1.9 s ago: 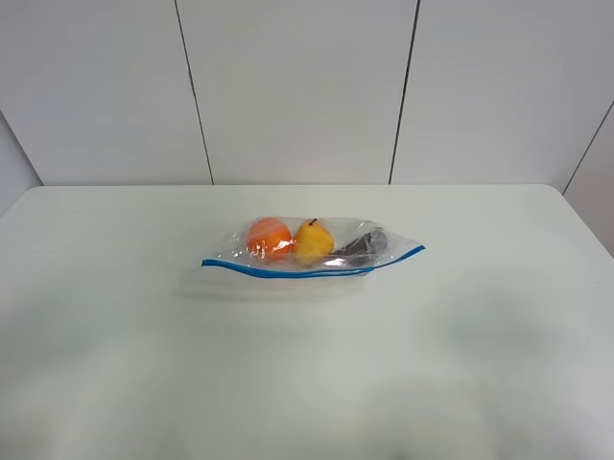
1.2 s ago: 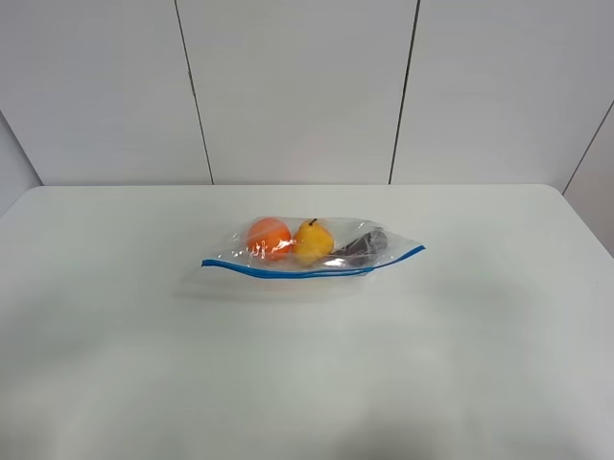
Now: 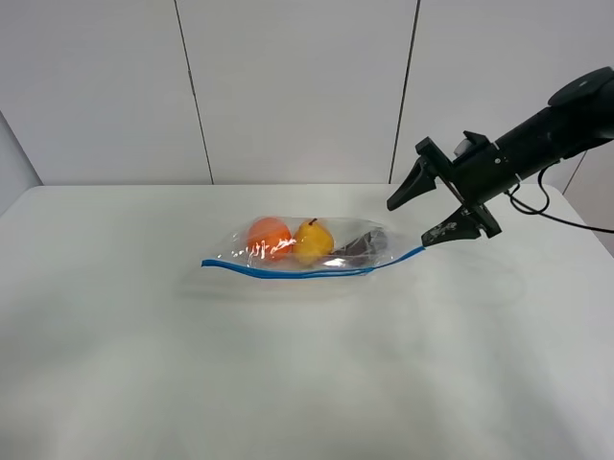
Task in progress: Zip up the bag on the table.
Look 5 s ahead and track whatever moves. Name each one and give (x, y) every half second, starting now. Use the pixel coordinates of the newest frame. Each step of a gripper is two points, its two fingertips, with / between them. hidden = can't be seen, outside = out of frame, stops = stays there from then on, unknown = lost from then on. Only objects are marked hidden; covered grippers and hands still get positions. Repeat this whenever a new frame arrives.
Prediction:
right gripper: (389, 208)/(423, 243) (383, 224)/(413, 253) (378, 241)/(403, 263) (375, 255)/(395, 270) (379, 258)/(391, 267) (381, 260)/(389, 265) (377, 257)/(394, 269) (378, 261)/(396, 273) (379, 267)/(393, 276) (384, 270)/(388, 274) (378, 262)/(382, 266)

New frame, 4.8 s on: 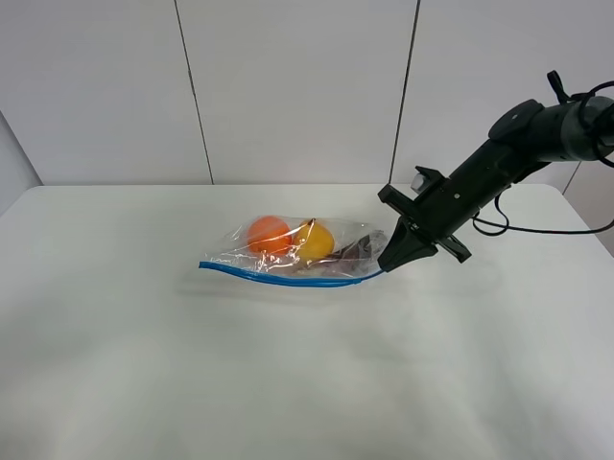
clear zip bag with blue seal holding fruit: (304, 253) (302, 244) (301, 235) (299, 228) stops
left gripper: outside outside outside outside outside outside (317, 274)/(301, 183) (345, 268)/(327, 203) (348, 256)/(337, 220) (345, 238)/(342, 233) (342, 235)/(339, 231)
right gripper: (380, 267)/(385, 271) (373, 249)/(378, 253) (366, 231)/(370, 236) (361, 217)/(365, 221) stops

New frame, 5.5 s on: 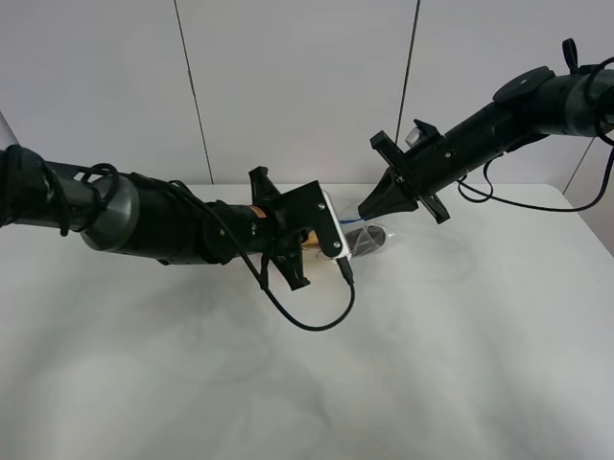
left gripper: (317, 223)/(315, 219) (270, 208)/(268, 204) (236, 190)/(234, 186) (219, 191)/(216, 187) (205, 196)/(200, 188) (196, 199)/(184, 197) (184, 211)/(156, 213) (162, 241)/(106, 242) (136, 259)/(73, 256) (122, 270)/(56, 267) (88, 299)/(31, 295)

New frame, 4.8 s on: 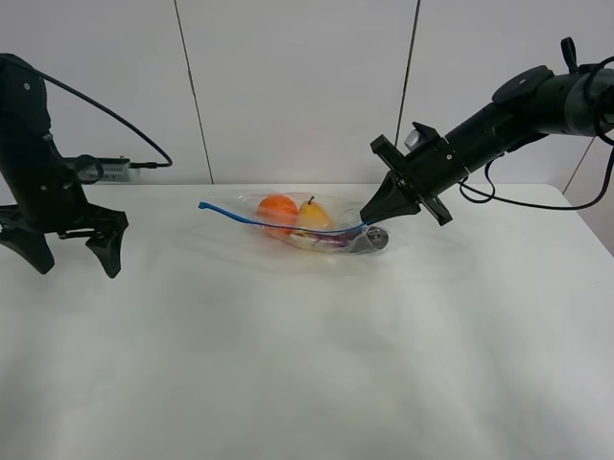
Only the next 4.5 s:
clear zip bag with blue seal holding fruit: (305, 222) (305, 222) (305, 222) (305, 222) (304, 224) (300, 235) stops
left gripper: (113, 278)/(44, 274) (33, 344)/(2, 340) outside outside outside outside outside outside outside outside
right gripper: (361, 218)/(365, 223) (361, 218)/(365, 223) (361, 218)/(365, 223) (361, 218)/(365, 223) (361, 218)/(371, 225) (373, 210)/(417, 231) (447, 193)/(502, 195) (496, 229)/(560, 232) (555, 315)/(612, 315) (586, 389)/(612, 393)

